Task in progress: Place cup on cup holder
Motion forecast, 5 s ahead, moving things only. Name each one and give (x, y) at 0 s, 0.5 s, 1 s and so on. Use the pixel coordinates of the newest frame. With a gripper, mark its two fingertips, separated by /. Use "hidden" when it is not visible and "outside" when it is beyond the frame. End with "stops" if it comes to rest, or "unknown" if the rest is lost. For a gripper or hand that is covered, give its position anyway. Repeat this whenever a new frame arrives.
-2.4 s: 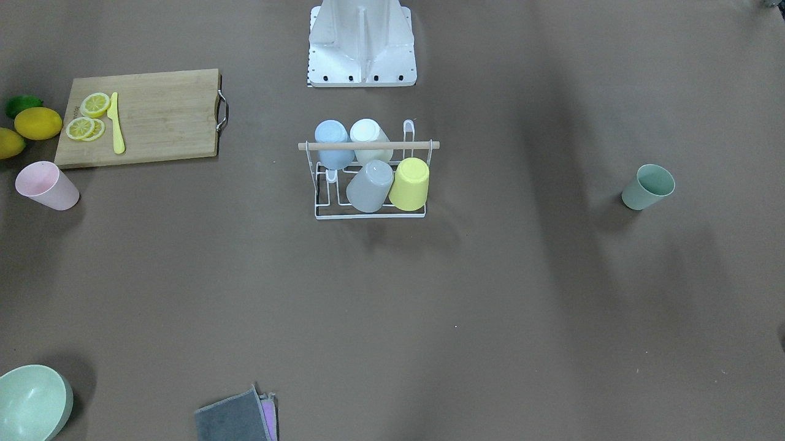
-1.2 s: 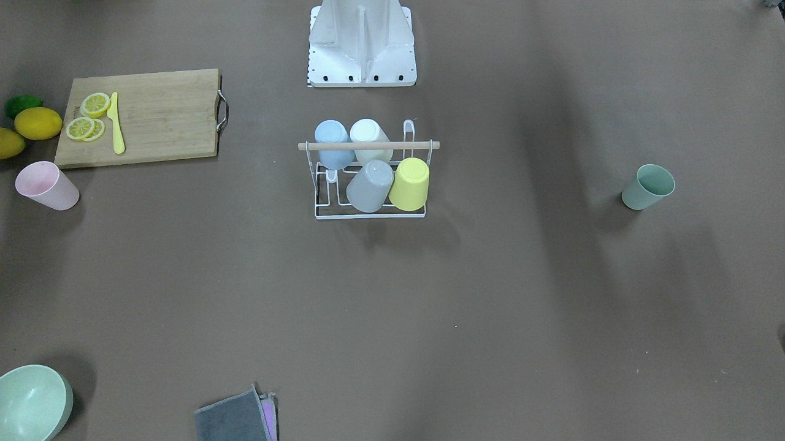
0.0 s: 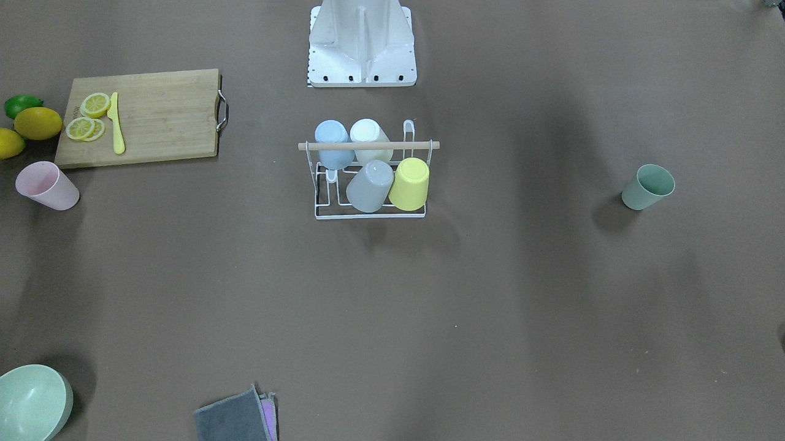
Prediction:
robot's left gripper: outside outside/(739, 190) (778, 206)/(729, 201) (739, 206)/(691, 201) (727, 197)/(680, 195) (707, 199)/(662, 195) (701, 205)/(657, 201) (689, 211)/(647, 206) (677, 209)/(635, 203) (669, 207)/(628, 201) (662, 206)/(622, 197)
robot's right gripper: outside (7, 224)/outside (36, 226)/outside (40, 226)/outside (42, 225)/outside (52, 222)/(1, 224) (61, 213)/(11, 218) (64, 208)/(15, 213) (62, 202)/(14, 206) (67, 195)/(22, 199) (73, 193)/(30, 195)

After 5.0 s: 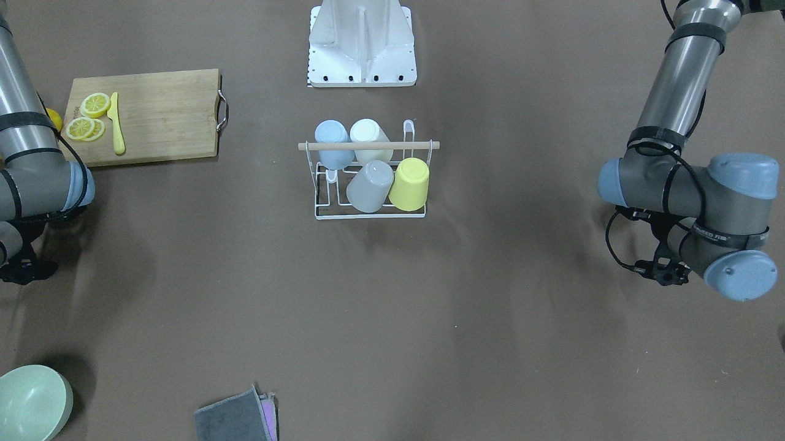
pink cup: hidden hidden hidden hidden hidden (58, 211) (68, 215) (82, 220) (99, 209) (107, 194) (122, 180)
robot's right gripper: (73, 193)/(30, 195) (73, 190)/(33, 191) (73, 187)/(39, 188) (64, 193)/(30, 195) (65, 201)/(34, 207) (76, 209)/(50, 219) (91, 218)/(71, 232) (99, 218)/(86, 236) (109, 202)/(112, 227) (112, 177)/(128, 211) (123, 154)/(142, 196)

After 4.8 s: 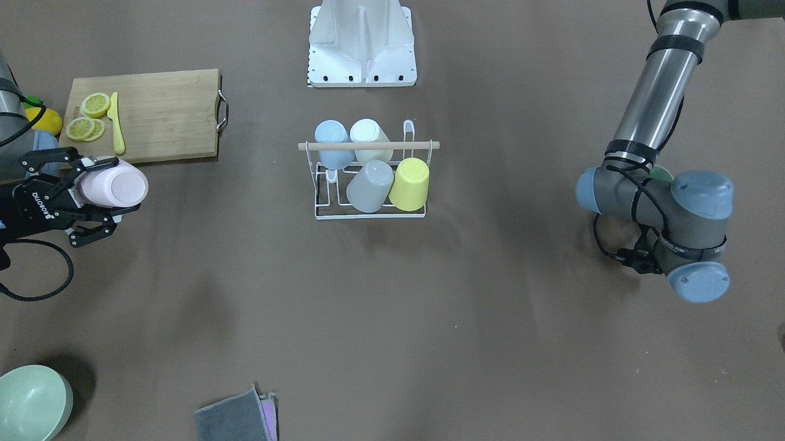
pink cup: (113, 184) (143, 172) (174, 161) (202, 153) (222, 157) (241, 162) (262, 166) (285, 167) (308, 165) (321, 162) (326, 165)
green cup: (648, 187) (653, 182) (658, 177) (667, 166) (685, 138) (704, 109) (719, 90) (728, 88) (734, 97) (741, 111) (747, 124)
robot's left gripper: (656, 193)/(620, 184) (653, 189)/(624, 182) (658, 185)/(631, 176) (672, 177)/(643, 169) (693, 157)/(662, 147) (717, 121)/(684, 109) (729, 93)/(694, 83) (744, 93)/(709, 86) (747, 102)/(711, 96) (754, 118)/(718, 111) (763, 137)/(727, 129)
robot's right gripper: (117, 159)/(137, 200) (129, 134)/(152, 179) (155, 118)/(176, 160) (198, 118)/(214, 155) (220, 120)/(232, 153) (238, 127)/(249, 159) (257, 133)/(269, 164) (287, 141)/(300, 172) (309, 138)/(324, 167) (321, 134)/(337, 162) (326, 132)/(342, 160)

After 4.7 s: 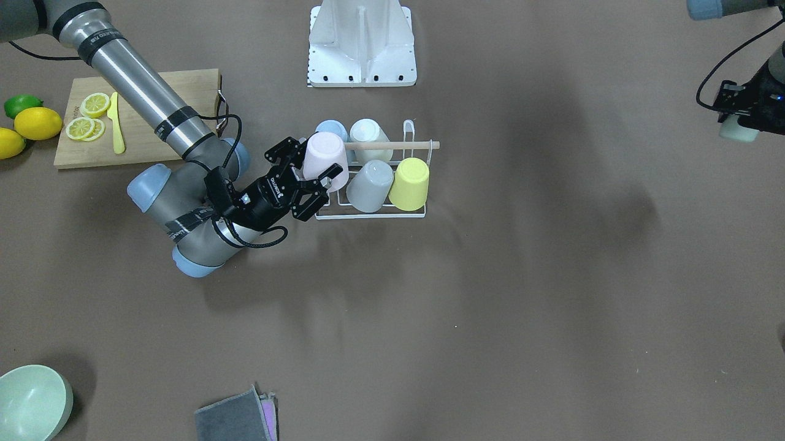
pink cup: (325, 160) (327, 168) (328, 176) stops
green cup: (743, 118) (750, 129) (756, 140) (740, 152) (703, 165) (656, 155) (606, 141) (551, 124) (496, 107) (474, 97) (452, 86)
robot's left gripper: (758, 127)/(722, 120) (767, 146)/(731, 138) (772, 157)/(735, 149) (763, 158)/(726, 149) (715, 177)/(680, 164) (640, 186)/(609, 167) (614, 164)/(585, 140) (566, 152)/(537, 123) (500, 131)/(470, 102) (454, 91)/(423, 68) (447, 83)/(417, 63)
robot's right gripper: (323, 133)/(339, 161) (328, 129)/(345, 158) (320, 125)/(343, 162) (302, 122)/(326, 163) (267, 110)/(298, 154) (195, 97)/(237, 144) (134, 118)/(182, 158) (141, 164)/(167, 175) (178, 181)/(171, 177) (172, 167)/(152, 161) (139, 161)/(109, 157)

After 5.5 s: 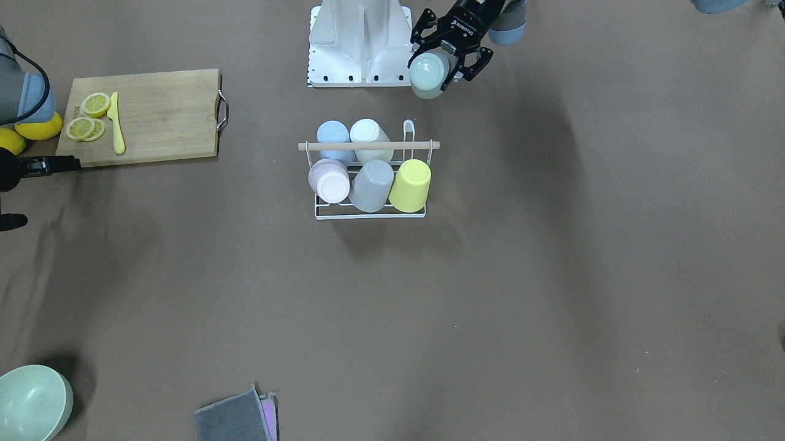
green cup: (429, 75) (423, 84) (417, 93) (411, 102) (412, 106) (413, 110) (413, 112) (411, 113) (409, 116) (408, 120) (409, 125)
robot's left gripper: (439, 90)/(409, 71) (436, 97)/(405, 77) (426, 109)/(395, 91) (420, 119)/(390, 102) (421, 123)/(390, 106) (425, 127)/(394, 110) (425, 128)/(394, 111) (422, 128)/(391, 111) (418, 133)/(388, 115) (418, 136)/(389, 119) (429, 138)/(389, 115)
robot's right gripper: (71, 162)/(26, 168) (24, 154)/outside outside outside outside outside outside outside outside stops

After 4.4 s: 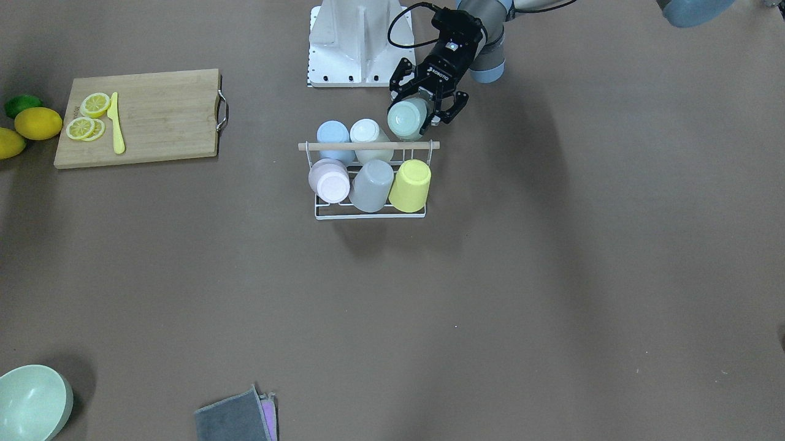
green cup: (408, 119) (409, 125) (409, 130) stops
robot's left gripper: (418, 135)/(388, 118) (429, 139)/(389, 115) (428, 131)/(387, 104) (441, 127)/(392, 97) (550, 238)/(489, 210) (650, 247)/(596, 228) (699, 209)/(651, 197) (758, 177)/(713, 180) outside/(753, 159) outside/(774, 136) outside/(779, 137)

